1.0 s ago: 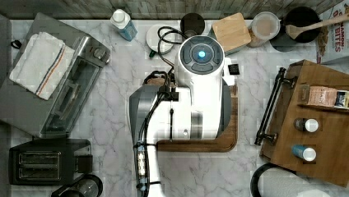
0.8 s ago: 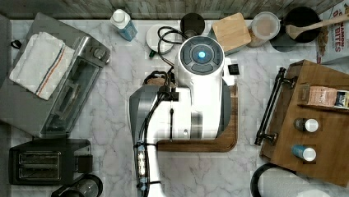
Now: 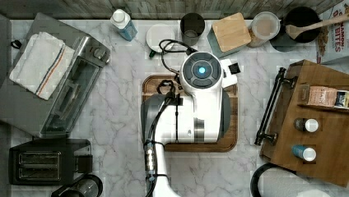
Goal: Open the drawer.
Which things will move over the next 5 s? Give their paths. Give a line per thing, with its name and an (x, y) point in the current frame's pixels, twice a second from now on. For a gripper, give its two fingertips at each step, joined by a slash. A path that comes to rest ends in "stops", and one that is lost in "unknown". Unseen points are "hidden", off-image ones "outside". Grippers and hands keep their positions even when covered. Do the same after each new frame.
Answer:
gripper: (211, 94)/(188, 82) (234, 100)/(209, 91) (270, 102)/(247, 89) (273, 105)/(250, 94) (280, 101)/(256, 91) (281, 96)/(258, 87) (281, 95)/(258, 85) (284, 108)/(261, 99) (278, 111)/(257, 100) (272, 113)/(251, 103) (272, 109)/(252, 99)

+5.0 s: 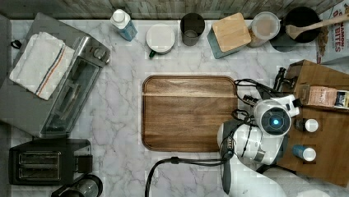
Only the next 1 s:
wooden drawer with black handle: (276, 110) (276, 110) (269, 108)
gripper: (272, 109)/(252, 99) (270, 114)/(250, 105) (261, 111)/(242, 100)

